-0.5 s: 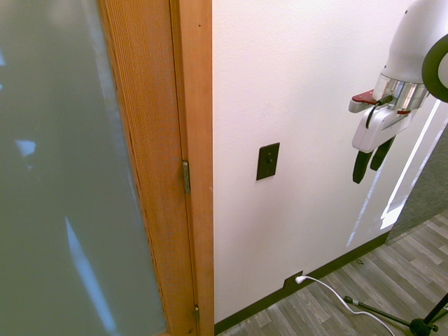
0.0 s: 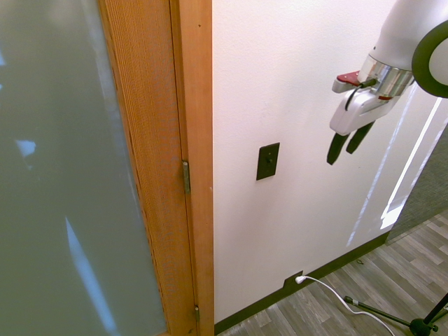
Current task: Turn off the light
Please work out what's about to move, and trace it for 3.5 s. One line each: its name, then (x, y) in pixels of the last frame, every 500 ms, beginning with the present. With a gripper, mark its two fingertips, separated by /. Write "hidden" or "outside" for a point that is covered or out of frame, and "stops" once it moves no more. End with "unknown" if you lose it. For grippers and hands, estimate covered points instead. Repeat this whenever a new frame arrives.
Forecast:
robot gripper: (330, 165)/(349, 153) (306, 164)/(326, 153) (282, 163)/(302, 154) (263, 162)/(281, 155) (264, 162)/(273, 159) (265, 163)/(270, 161) (268, 164)/(272, 162) (272, 164)/(277, 162)

